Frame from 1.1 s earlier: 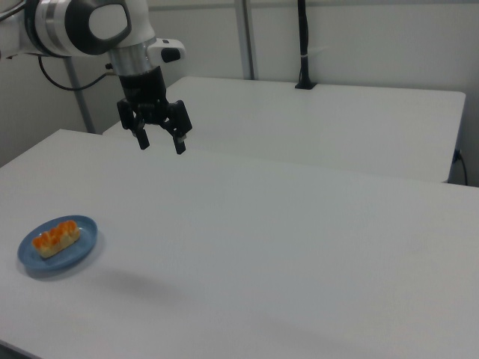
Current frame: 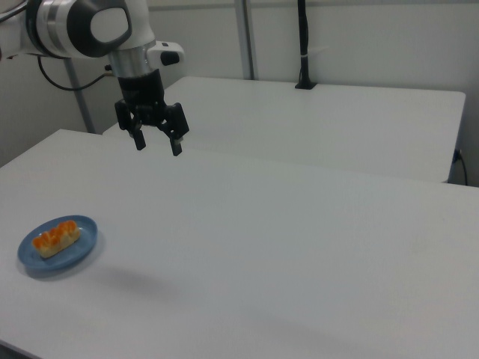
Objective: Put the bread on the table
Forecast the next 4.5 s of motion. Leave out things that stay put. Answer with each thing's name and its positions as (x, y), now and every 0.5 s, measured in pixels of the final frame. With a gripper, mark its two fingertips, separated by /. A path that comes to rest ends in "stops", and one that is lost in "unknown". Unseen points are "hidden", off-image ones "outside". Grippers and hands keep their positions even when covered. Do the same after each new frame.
golden bread loaf: (56, 239) (56, 239) (56, 239) (55, 239) (53, 239) (55, 234) (99, 228) (150, 221) (159, 223) (164, 225)
gripper: (178, 153)/(145, 149) (131, 158)/(101, 155) (87, 185)/(65, 179) (69, 225)/(54, 216) (65, 238)/(52, 231) (63, 237)/(56, 234) (101, 212)/(92, 210) (161, 217)/(147, 216) (181, 215)/(157, 213) (179, 179)/(151, 177)

